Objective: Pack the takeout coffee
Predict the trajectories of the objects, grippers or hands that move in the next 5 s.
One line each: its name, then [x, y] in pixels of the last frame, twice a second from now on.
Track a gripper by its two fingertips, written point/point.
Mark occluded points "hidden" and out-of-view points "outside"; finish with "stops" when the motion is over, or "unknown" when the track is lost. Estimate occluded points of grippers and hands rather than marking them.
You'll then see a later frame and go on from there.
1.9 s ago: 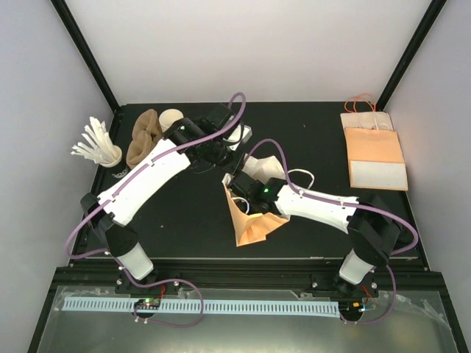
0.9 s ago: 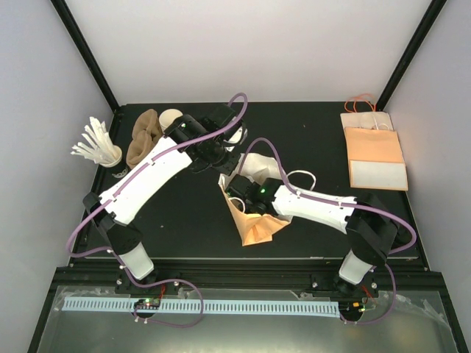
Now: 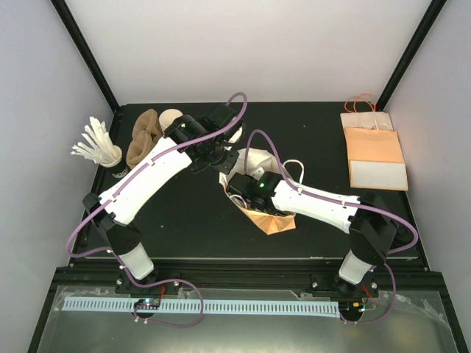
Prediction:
orange paper bag with white handles: [261, 192] [263, 190] [267, 190] [268, 189] [265, 190] [258, 195] [256, 201] [260, 201] stops
robot's left gripper: [224, 162]/[224, 162] [223, 166]/[223, 166] [221, 167]/[222, 167] [223, 165]/[223, 166] [224, 166]/[224, 167] [231, 164]/[232, 164] [231, 164]/[232, 164] [232, 154]/[246, 162] [234, 173]/[242, 192] [253, 175]/[257, 195] [257, 189]/[258, 201]
robot's right gripper: [273, 197]/[276, 195] [271, 194]/[279, 190] [276, 190]/[278, 190] [290, 185]/[291, 184] [274, 187]/[279, 185] [253, 181]/[259, 179] [251, 167]/[259, 164] [268, 156]/[282, 151] [269, 192]/[279, 185] [286, 189]/[297, 180] [286, 190]/[297, 181]

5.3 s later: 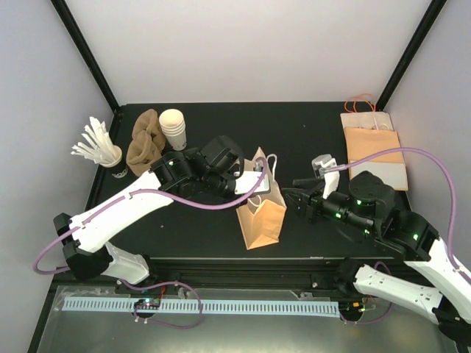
orange paper bag with white handles: [261, 201] [248, 207] [236, 207] [233, 204] [225, 201] [221, 198] [225, 196] [226, 194] [227, 191] [234, 188] [238, 186]
robot's left gripper: [253, 194]/[253, 195] [245, 189]/[246, 192] [233, 168]/[240, 178] [211, 164]/[224, 171] [204, 165]/[216, 171] [186, 161]/[200, 164] [174, 149]/[192, 152] [191, 140]/[209, 144] [179, 138]/[195, 141] [177, 139]/[192, 141] [174, 138]/[190, 139]
robot's right gripper: [281, 191]/[293, 183] [260, 191]/[271, 186] [258, 187]/[270, 185] [252, 178]/[265, 178] [243, 169]/[256, 172] [254, 165]/[254, 165] [254, 170]/[254, 170] [252, 173]/[252, 173] [263, 175]/[263, 175] [286, 180]/[286, 180] [298, 183]/[298, 183]

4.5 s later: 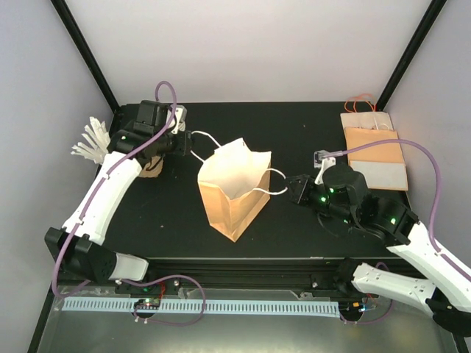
orange paper bag with white handles: [234, 188] [238, 186] [243, 178] [253, 165] [262, 162] stops
robot's left gripper: [177, 139]/[192, 141] [174, 138]/[190, 139] [188, 136]/[200, 136] [196, 109]/[206, 108] [203, 120]/[217, 118] [188, 124]/[208, 125] [142, 144]/[155, 142] [136, 149]/[147, 145] [141, 149]/[151, 145] [145, 145]/[148, 144] [143, 143]/[145, 142]
robot's right gripper: [287, 180]/[287, 180] [299, 183]/[299, 183] [300, 178]/[300, 178] [308, 153]/[308, 153] [309, 156]/[313, 157] [302, 149]/[322, 155] [298, 164]/[316, 166] [289, 175]/[306, 176] stops

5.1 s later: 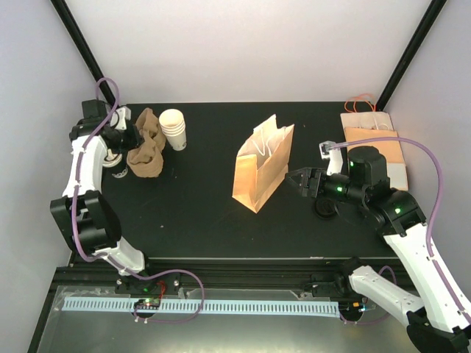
brown pulp cup carrier: [146, 137] [146, 138] [146, 138] [144, 133] [164, 155] [193, 196] [210, 210] stops
robot's left gripper: [141, 141]/[143, 140] [136, 137]/[138, 136] [135, 144]/[148, 140] [140, 144]/[145, 142] [155, 163]/[161, 163] [189, 205]/[198, 207] [200, 211]/[212, 213] [211, 222]/[220, 225] [214, 224]/[223, 227] stops
robot's right gripper: [286, 176]/[303, 176] [286, 176]/[303, 176] [285, 176]/[302, 177] [285, 176]/[301, 177] [282, 177]/[297, 178] [249, 216]/[263, 213] [228, 227]/[241, 226] [225, 230]/[230, 231] [223, 230]/[226, 231] [220, 229]/[223, 231] [220, 224]/[222, 225]

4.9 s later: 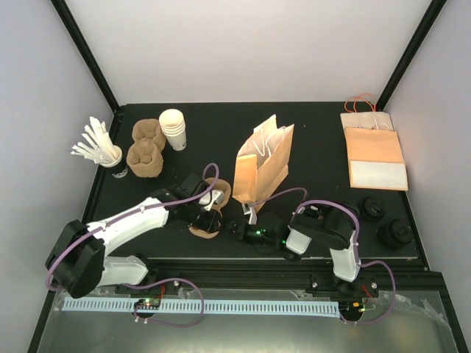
robot's right gripper: [220, 227]/[223, 229] [224, 219]/[226, 221] [224, 222]/[226, 224] [223, 223]/[225, 224] [222, 223]/[224, 225] [223, 221]/[225, 223] [223, 220]/[224, 222] [223, 218]/[225, 220] [224, 216]/[225, 218] stops

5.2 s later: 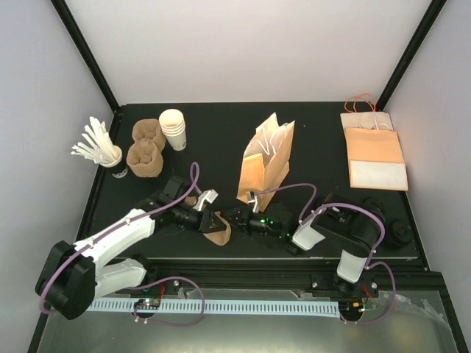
brown pulp cup carrier: [208, 220] [207, 218] [206, 215] [206, 214] [204, 210] [207, 208] [209, 206] [212, 205] [214, 204] [214, 203] [219, 202]
robot's left gripper: [222, 227]/[226, 228] [219, 225]/[225, 226] [216, 220]/[222, 220] [217, 221]/[224, 221] [218, 223]/[225, 224] [222, 220]/[231, 225] [225, 216]/[230, 220] [224, 222]/[231, 231] [223, 223]/[227, 229] [228, 220]/[231, 225] [234, 218]/[237, 221]
robot's right gripper: [221, 214]/[221, 215] [221, 215]/[222, 215] [229, 225]/[231, 227] [224, 223]/[228, 224] [223, 218]/[224, 220] [231, 215]/[232, 216] [236, 215]/[238, 217] [243, 220]/[245, 221] [247, 223]/[249, 225] [245, 223]/[247, 224] [242, 217]/[245, 218]

